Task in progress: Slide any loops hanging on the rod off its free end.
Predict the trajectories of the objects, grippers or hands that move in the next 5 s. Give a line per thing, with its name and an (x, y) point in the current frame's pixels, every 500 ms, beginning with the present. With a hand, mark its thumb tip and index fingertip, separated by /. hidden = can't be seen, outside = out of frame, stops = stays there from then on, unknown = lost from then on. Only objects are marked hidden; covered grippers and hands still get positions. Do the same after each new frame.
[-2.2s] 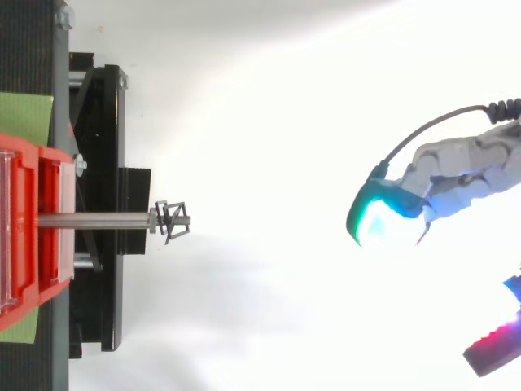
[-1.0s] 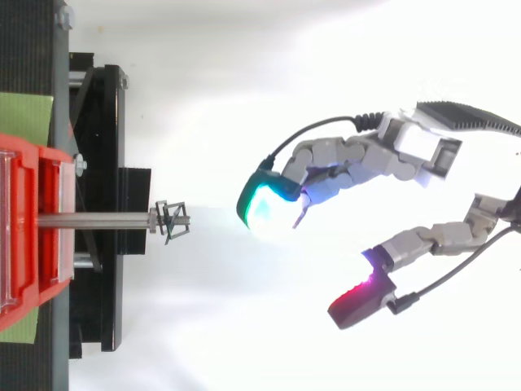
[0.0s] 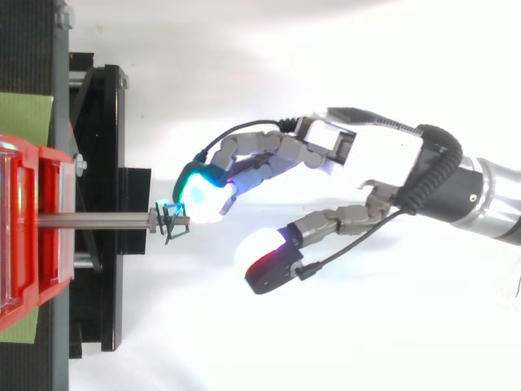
robot hand with glowing fingertips: (245, 272)/(190, 215) (232, 280)/(172, 224) (214, 273)/(154, 223) (196, 274)/(133, 230) (194, 283)/(127, 236) (196, 272)/(127, 227) (200, 259)/(129, 214) (202, 255)/(132, 209) (204, 265)/(142, 219) (205, 270)/(147, 228) (199, 261)/(152, 232)

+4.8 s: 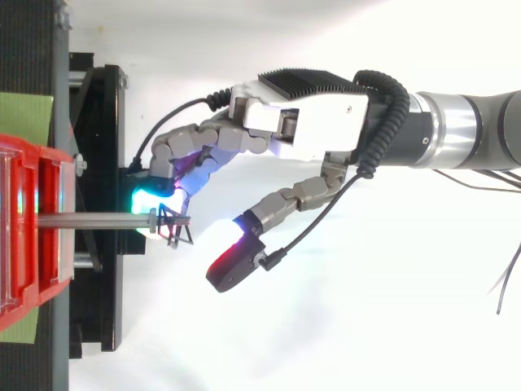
black rectangular loop: (180, 225) (174, 224) (174, 225) (187, 223) (200, 220) (217, 207) (235, 194) (249, 188) (252, 206) (256, 224) (262, 239)
black rectangular loop: (176, 226) (177, 221) (183, 213) (194, 209) (205, 206) (225, 198) (246, 190) (263, 185) (268, 194) (273, 203) (276, 207)
black rectangular loop: (164, 221) (162, 220) (166, 219) (180, 217) (195, 215) (218, 206) (242, 198) (262, 192) (267, 202) (272, 211) (275, 215)
robot hand with glowing fingertips: (205, 271)/(150, 232) (196, 253)/(156, 230) (201, 243)/(166, 225) (213, 234)/(182, 218) (225, 225)/(197, 211) (244, 221)/(222, 209) (263, 217)/(247, 206) (279, 215)/(267, 205) (282, 223)/(268, 207) (285, 231)/(268, 209) (284, 233)/(271, 213)

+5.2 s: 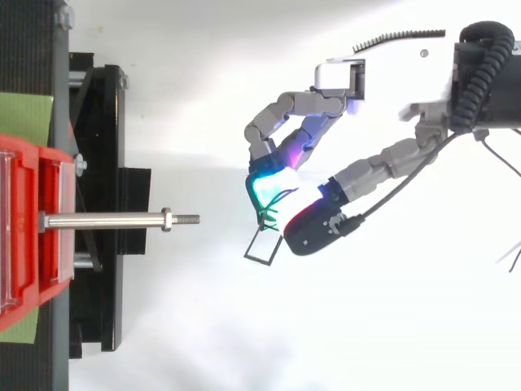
black rectangular loop: (265, 244) (256, 217) (274, 235) stops
black rectangular loop: (277, 208) (268, 195) (262, 200) (267, 208) (263, 201) (262, 203) (259, 203) (262, 202) (267, 214) (264, 210) (259, 202)
robot hand with glowing fingertips: (282, 233)/(273, 215) (273, 222)/(271, 216) (273, 229)/(271, 217) (278, 239)/(271, 221) (274, 235)/(272, 221) (275, 239)/(271, 223) (269, 236)/(269, 223) (275, 243)/(270, 225) (281, 251)/(270, 228) (276, 246)/(271, 228) (269, 237)/(271, 227)

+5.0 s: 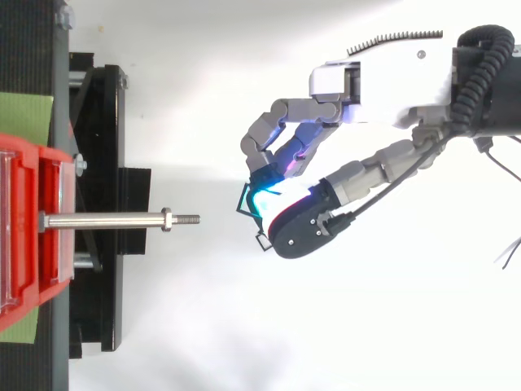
black rectangular loop: (259, 202) (274, 227) (272, 222) (277, 228) (282, 232) (284, 236) (285, 240) (288, 244) (284, 249) (280, 254) (281, 252)
robot hand with glowing fingertips: (269, 237)/(271, 227) (285, 254)/(274, 231) (278, 248)/(277, 234) (282, 250)/(282, 239) (288, 259)/(286, 242) (291, 266)/(287, 246) (293, 272)/(286, 250) (298, 280)/(285, 256) (289, 277)/(282, 261) (280, 271)/(280, 263) (287, 281)/(281, 263)

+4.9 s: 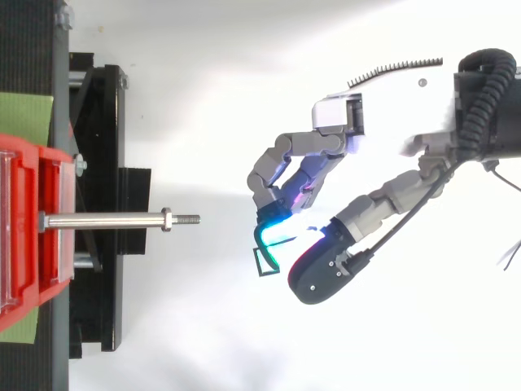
black rectangular loop: (282, 252) (280, 254) (279, 256) (280, 260) (283, 251) (284, 253) (307, 256) (315, 254) (319, 248) (334, 249) (393, 250)
robot hand with glowing fingertips: (288, 282)/(281, 263) (283, 278)/(280, 264) (277, 272)/(280, 266) (269, 257)/(279, 266) (276, 266)/(282, 263) (278, 274)/(282, 266) (311, 291)/(308, 266) (311, 290)/(315, 269) (302, 281)/(315, 270) (317, 286)/(326, 270) (385, 288)/(381, 264)

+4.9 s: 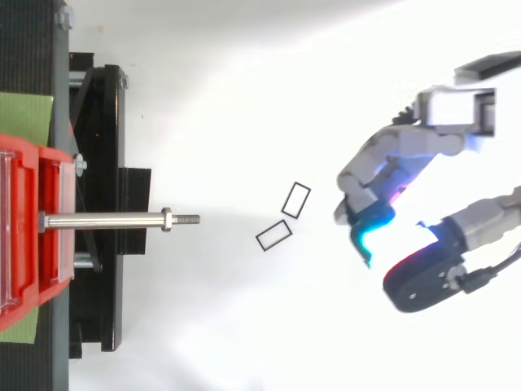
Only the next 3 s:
robot hand with glowing fingertips: (384, 288)/(381, 264) (387, 288)/(383, 267) (390, 288)/(385, 270) (393, 288)/(387, 271) stops

